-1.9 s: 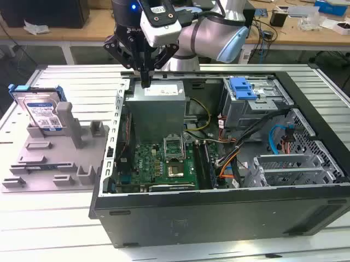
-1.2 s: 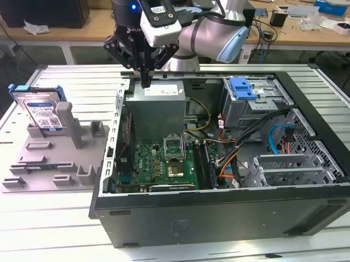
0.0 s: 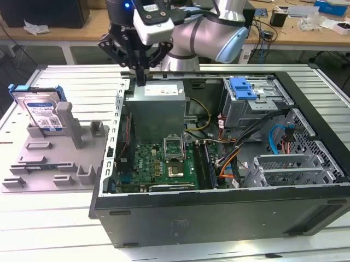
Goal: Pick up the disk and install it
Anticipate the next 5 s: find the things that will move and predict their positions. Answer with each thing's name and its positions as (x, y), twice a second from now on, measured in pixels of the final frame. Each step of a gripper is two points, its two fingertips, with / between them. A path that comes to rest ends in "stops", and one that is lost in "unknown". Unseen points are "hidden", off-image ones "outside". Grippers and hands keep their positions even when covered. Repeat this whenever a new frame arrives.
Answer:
gripper: (139, 84)/(139, 84) (132, 81)/(132, 81) (122, 78)/(122, 78) (114, 76)/(114, 76) (102, 75)/(102, 75) (92, 74)/(91, 74) (82, 73)/(82, 73) (71, 71)/(70, 71) (62, 70)/(61, 70) (52, 69)/(52, 69) (40, 68)/(40, 68)

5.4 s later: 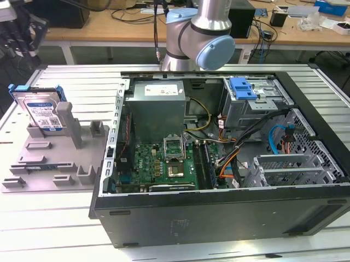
gripper: (33, 67)/(33, 67) (21, 65)/(21, 65) (21, 65)/(21, 65) (21, 65)/(21, 65) (21, 65)/(21, 65) (20, 65)/(20, 65) (18, 65)/(18, 65) (18, 66)/(17, 66) (21, 66)/(14, 66) (26, 65)/(9, 67) (26, 65)/(9, 68)

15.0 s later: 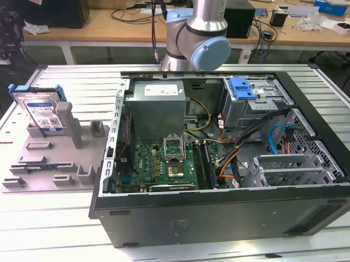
gripper: (20, 67)/(13, 74) (20, 68)/(14, 76) (20, 69)/(13, 77) (19, 71)/(13, 79) (19, 74)/(12, 82) (19, 76)/(13, 84) (20, 77)/(14, 85) (22, 78)/(15, 86) (23, 79)/(16, 87) (24, 80)/(17, 88) (24, 81)/(18, 90)

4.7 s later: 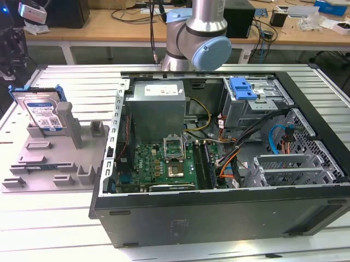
gripper: (24, 81)/(18, 89) (25, 82)/(18, 90) (25, 83)/(19, 91) (25, 84)/(19, 92) (25, 85)/(19, 93) (26, 86)/(19, 95) (26, 88)/(20, 96) (27, 89)/(21, 97) (28, 90)/(22, 98) stops

